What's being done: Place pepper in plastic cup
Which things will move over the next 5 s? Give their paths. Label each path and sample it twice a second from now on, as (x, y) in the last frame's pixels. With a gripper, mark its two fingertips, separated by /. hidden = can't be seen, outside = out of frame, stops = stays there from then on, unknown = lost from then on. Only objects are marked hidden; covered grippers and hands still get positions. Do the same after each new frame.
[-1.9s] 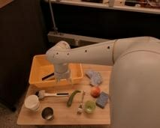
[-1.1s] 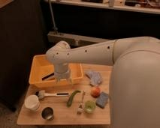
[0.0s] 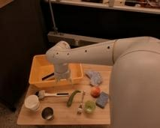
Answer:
green chili pepper: (72, 98) (72, 98) (72, 98) (72, 98) (72, 98) (72, 98) (72, 98) (72, 98) (72, 98) (71, 97) (71, 93)
robot's right gripper: (56, 84)/(72, 82) (56, 87)/(73, 85) (58, 90)/(73, 89) (59, 93)/(74, 93) (60, 93)/(75, 94) (60, 95)/(75, 96) (62, 99)/(76, 100) (63, 102)/(76, 102) (68, 102)/(72, 102) (69, 101)/(70, 101) (70, 97)/(71, 97)

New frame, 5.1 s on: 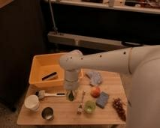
green chili pepper: (72, 92) (83, 97) (92, 104) (95, 107) (97, 109) (99, 110) (94, 112) (90, 115) (87, 116) (90, 114) (92, 113)
robot's right gripper: (71, 97)/(72, 97) (81, 99)/(82, 99) (93, 109)/(94, 109) (94, 113)/(95, 113) (98, 114)/(99, 114) (103, 115)/(103, 115) (97, 118)/(98, 118) (90, 120)/(91, 120) (89, 122)/(90, 122) (92, 121)/(93, 121) (93, 119)/(94, 119)

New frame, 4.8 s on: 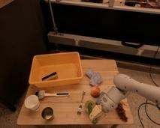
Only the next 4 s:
green chili pepper: (92, 113) (92, 112) (91, 111) (90, 111) (90, 111) (91, 110) (91, 110) stops
robot's right gripper: (93, 119)/(94, 120) (93, 117)/(94, 117) (91, 116)/(92, 116) (90, 117)/(91, 117) (91, 116)/(92, 117) (87, 112)/(97, 117) (85, 110)/(99, 117) stops

